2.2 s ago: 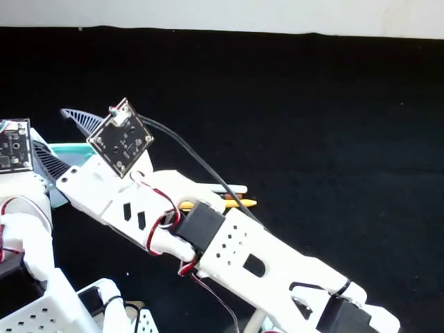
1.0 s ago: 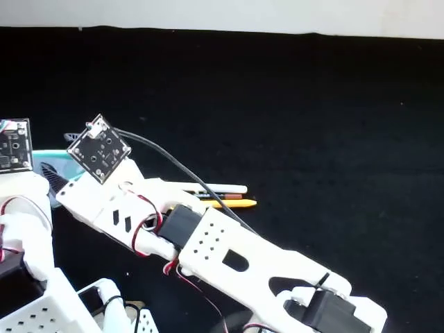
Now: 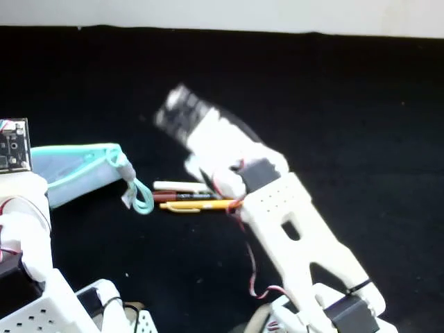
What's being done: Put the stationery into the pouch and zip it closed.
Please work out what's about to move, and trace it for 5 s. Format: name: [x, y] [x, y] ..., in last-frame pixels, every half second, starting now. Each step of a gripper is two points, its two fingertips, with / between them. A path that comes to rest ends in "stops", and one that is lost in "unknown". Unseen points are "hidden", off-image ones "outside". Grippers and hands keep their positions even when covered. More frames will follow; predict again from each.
translucent zip pouch with mint trim: [71, 173] [71, 173] [71, 172] [70, 171] [70, 171] [70, 171] [70, 171] [70, 171] [68, 171] [67, 171] [60, 170]
white pen: [201, 187] [201, 187] hidden hidden hidden hidden [76, 58] [31, 97] [28, 117] [26, 128] [30, 124]
left gripper: [23, 183]/[29, 183] [24, 183]/[30, 183] [23, 183]/[30, 183] [23, 184]/[29, 184] [23, 184]/[29, 184] [23, 184]/[29, 184] [22, 185]/[28, 185] [19, 186]/[25, 185] [17, 184]/[23, 183] [15, 182]/[21, 182] [8, 184]/[14, 183]
right gripper: [187, 161]/[196, 140] [178, 196]/[179, 180] [182, 179]/[185, 167] [187, 163]/[192, 154] [192, 146]/[198, 142] [157, 87]/[167, 80] [46, 37]/[63, 22] [0, 73]/[4, 51] [0, 98]/[3, 80] [0, 113]/[2, 96] [7, 110]/[18, 96]

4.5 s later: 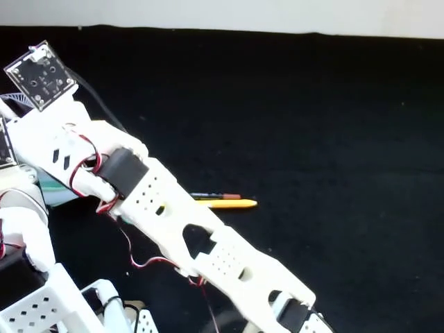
translucent zip pouch with mint trim: [67, 171] [60, 170] [54, 169] stops
white pen: [26, 128] [30, 124] [33, 129] [32, 160] hidden hidden hidden [50, 185] [66, 178] [72, 176] [71, 176]
left gripper: [15, 182]/[21, 182] [8, 184]/[14, 183] [2, 186]/[7, 185] stops
right gripper: [0, 113]/[2, 96] [7, 110]/[18, 96] [12, 117]/[31, 104] [12, 153]/[34, 137] [29, 154]/[54, 136] [74, 168]/[96, 150] [120, 181]/[138, 165] [156, 192]/[171, 176] [155, 190]/[170, 174] [156, 195]/[169, 179] [157, 200]/[169, 184]

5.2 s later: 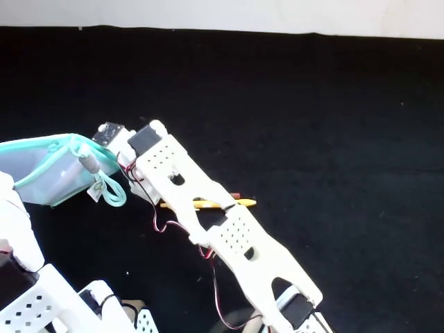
brown and black marker: [194, 196] [193, 196] [193, 196] [193, 196] hidden [138, 114] [19, 92] [29, 118] hidden hidden hidden
yellow pen: [208, 205] [208, 205] [208, 205] [200, 215] [170, 258] [171, 257] [171, 257] [171, 257] hidden [171, 257] [171, 257]
right gripper: [157, 201]/[169, 185] [156, 202]/[166, 187] [156, 203]/[164, 189] [155, 199]/[160, 190] [150, 167]/[159, 161] [119, 88]/[130, 78] [0, 72]/[6, 45] [1, 98]/[18, 87] [0, 136]/[29, 114] [135, 51]/[198, 31] [212, 128]/[239, 119]

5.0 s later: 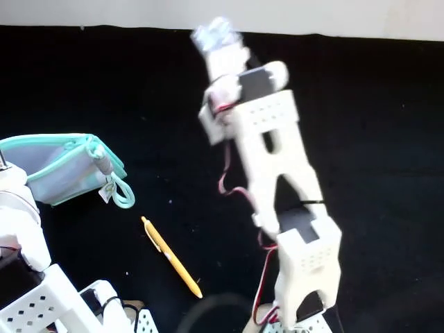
translucent zip pouch with mint trim: [60, 167] [56, 166] [51, 166] stops
yellow pen: [171, 257] [171, 257] [170, 259] [169, 259] hidden [167, 262] [172, 226] [115, 142] hidden hidden hidden
left gripper: [8, 184]/[14, 182] [4, 184]/[9, 182] [1, 188]/[6, 186] [0, 189]/[4, 188] [0, 189]/[4, 188] [0, 189]/[4, 188] [0, 191]/[4, 189] [0, 191]/[3, 190] [0, 191]/[3, 190] [0, 190]/[5, 188] [0, 188]/[5, 187]
right gripper: [212, 128]/[239, 119] [157, 203]/[178, 191] [142, 235]/[160, 222] [138, 242]/[155, 229] [135, 249]/[151, 239] [142, 247]/[153, 240] [156, 202]/[165, 198] [91, 111]/[111, 105] [14, 76]/[18, 53] [0, 106]/[0, 89] [0, 118]/[7, 104]

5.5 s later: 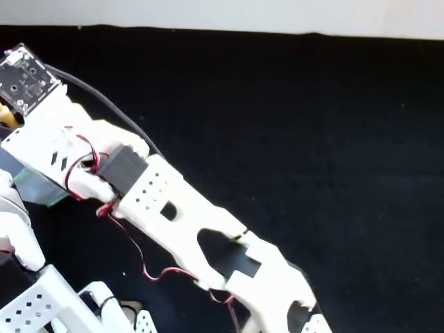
translucent zip pouch with mint trim: [47, 165] [48, 166] [50, 166] [50, 166] [53, 164] [59, 160] [60, 160] stops
white pen: hidden hidden [57, 177] [58, 177] [62, 175] [71, 172] stops
yellow pen: [24, 137] hidden [53, 182] [53, 182] [58, 181] [68, 179] [69, 179] stops
left gripper: [1, 187]/[6, 186] [0, 188]/[6, 187] [0, 188]/[6, 187] [0, 188]/[6, 187] [5, 182]/[10, 181] [14, 171]/[20, 170] stops
right gripper: [0, 128]/[17, 114] [0, 104]/[24, 85] [60, 107]/[87, 91] [98, 156]/[119, 142] [110, 185]/[129, 170] [110, 190]/[130, 175] [114, 194]/[133, 178] [118, 197]/[135, 182] [122, 188]/[139, 174] [170, 169]/[187, 157] [168, 182]/[186, 170]

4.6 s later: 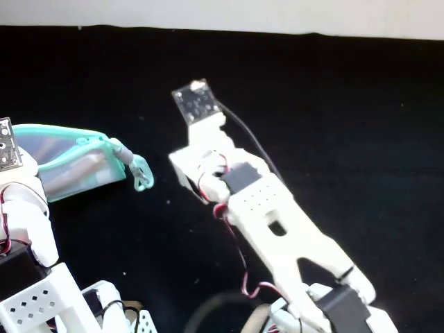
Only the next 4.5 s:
right gripper: [179, 165]/[197, 154] [166, 186]/[183, 173] [142, 178]/[158, 165] [130, 181]/[146, 167] [139, 180]/[157, 167] [162, 186]/[178, 173] [166, 185]/[184, 172] [155, 169]/[174, 157] [136, 187]/[154, 173] [134, 202]/[151, 188]

